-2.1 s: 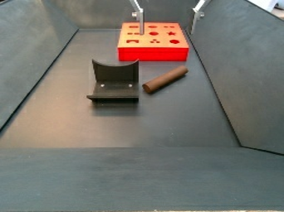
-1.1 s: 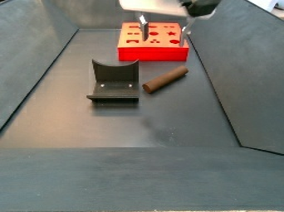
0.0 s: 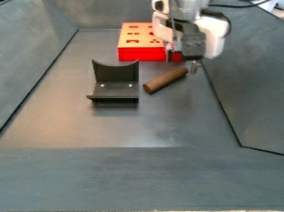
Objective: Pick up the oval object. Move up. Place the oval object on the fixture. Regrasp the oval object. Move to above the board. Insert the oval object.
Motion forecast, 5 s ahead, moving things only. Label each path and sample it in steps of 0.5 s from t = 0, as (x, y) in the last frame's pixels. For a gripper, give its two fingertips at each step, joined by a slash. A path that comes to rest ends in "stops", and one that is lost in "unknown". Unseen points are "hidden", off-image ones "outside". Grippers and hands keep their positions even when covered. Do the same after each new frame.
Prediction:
brown oval peg: (165, 79) (165, 79) (165, 79) (168, 81) (171, 83) (170, 82) (171, 75) (171, 63) (173, 49) (175, 33) (177, 16)
gripper: (170, 62)/(191, 72) (176, 68)/(199, 79) (174, 71)/(196, 82) (179, 74)/(189, 79) (179, 74)/(189, 79) (178, 73)/(188, 78) (179, 68)/(189, 72) (181, 56)/(191, 60) (182, 43)/(194, 47) (185, 29)/(198, 32) (186, 14)/(200, 17)

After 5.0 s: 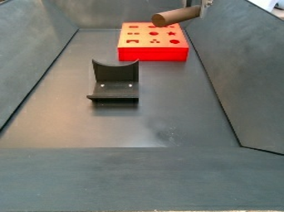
brown oval peg: (177, 16) (174, 18) (167, 21) (155, 24) (142, 28) (127, 32) (116, 33) (116, 34) (118, 58) (118, 67) (118, 68)
gripper: (186, 14)/(200, 17) (173, 15)/(188, 16) (161, 16)/(177, 17) (150, 17)/(165, 17) (133, 16)/(149, 17) (118, 15)/(134, 15) (108, 13)/(124, 13) (109, 11)/(125, 11) (110, 36)/(125, 35) (111, 47)/(125, 47) (105, 48)/(131, 47)

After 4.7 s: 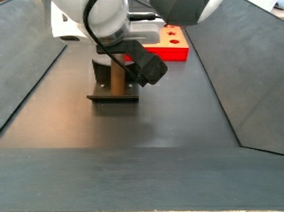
gripper: (111, 47)/(125, 47) (101, 45)/(133, 44) (97, 18)/(132, 18) (102, 7)/(138, 6) (122, 6)/(159, 5) (143, 18)/(177, 19) (146, 42)/(175, 47) (148, 46)/(172, 52) (149, 48)/(168, 51) (152, 51)/(162, 46) (157, 54)/(160, 42)

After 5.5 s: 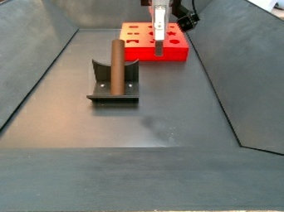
brown oval peg: (118, 68) (118, 68) (118, 68) (118, 68) (118, 68) (115, 66) (111, 62) (104, 54) (87, 30) (96, 11) (120, 0)
gripper: (159, 55)/(160, 42) (158, 55)/(162, 42) (147, 54)/(149, 41) (138, 54)/(137, 41) (131, 55)/(128, 42) (124, 55)/(120, 42) (119, 53)/(116, 45) (107, 39)/(103, 30) (90, 14)/(84, 1) outside outside

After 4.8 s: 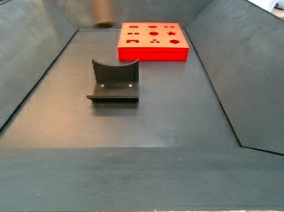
brown oval peg: (101, 0) (140, 0) hidden hidden hidden hidden (159, 0) (160, 0) (159, 0) (158, 2) (155, 4)

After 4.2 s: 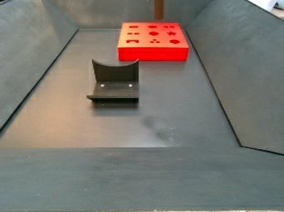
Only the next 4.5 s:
brown oval peg: (159, 0) (157, 2) (154, 5) (153, 7) (154, 9) (154, 9) (154, 11) (153, 15) (153, 21) (153, 22)
gripper: outside outside outside outside outside outside outside outside/(154, 0) (152, 6)/(153, 9) (152, 6)/(153, 9)

